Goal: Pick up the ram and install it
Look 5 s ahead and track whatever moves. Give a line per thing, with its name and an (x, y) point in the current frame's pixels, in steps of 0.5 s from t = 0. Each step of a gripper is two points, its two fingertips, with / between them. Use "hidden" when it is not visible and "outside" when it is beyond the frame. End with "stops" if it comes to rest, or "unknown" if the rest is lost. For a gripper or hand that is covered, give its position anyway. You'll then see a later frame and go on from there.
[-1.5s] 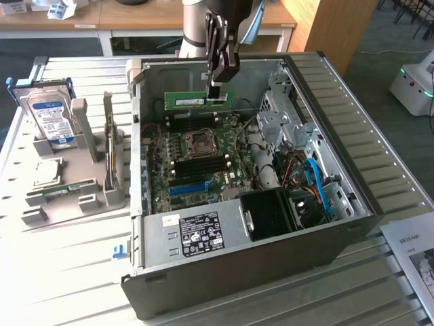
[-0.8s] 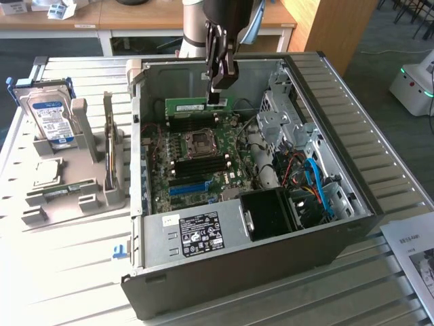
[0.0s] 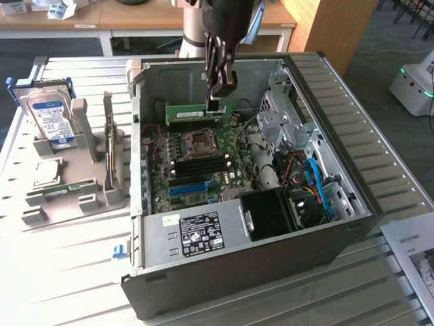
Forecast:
green RAM stick: (197, 113) (197, 117) (197, 121) (197, 121) (199, 121) (201, 121) (201, 119) (201, 117) stops
black robot gripper: (213, 111)/(213, 108) (213, 115)/(213, 112) (212, 120)/(212, 117) (212, 120)/(212, 117) (214, 120)/(214, 117) (216, 120)/(216, 117) (216, 117)/(216, 115) (215, 115)/(215, 113) stops

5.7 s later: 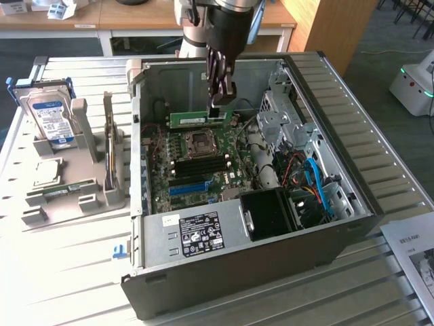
green RAM stick: (200, 120) (200, 123) (200, 127) (199, 130) (199, 133) (199, 135) (199, 137) (199, 139) (199, 142) (199, 144) (199, 146)
black robot gripper: (214, 117)/(214, 115) (214, 121)/(214, 119) (213, 125)/(213, 122) (213, 128)/(213, 126) (212, 131)/(212, 129) (212, 134)/(212, 131) (212, 136)/(212, 133) (212, 138)/(212, 135) (212, 140)/(212, 137) (212, 142)/(212, 139) (211, 144)/(211, 141)

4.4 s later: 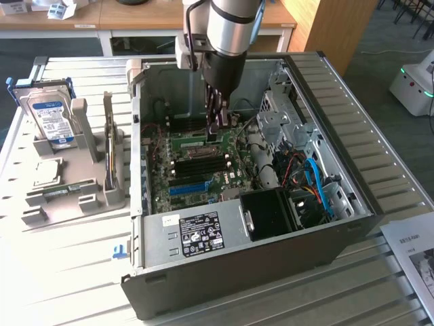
green RAM stick: (199, 143) (199, 146) (199, 148) (199, 150) (199, 153) (199, 155) (199, 157) stops
black robot gripper: (212, 141)/(212, 139) (211, 144)/(211, 141) (211, 146)/(211, 143) (211, 148)/(211, 146) (211, 151)/(211, 148) (210, 153)/(210, 150) (210, 155)/(210, 152) (210, 156)/(210, 153) (212, 155)/(212, 152) stops

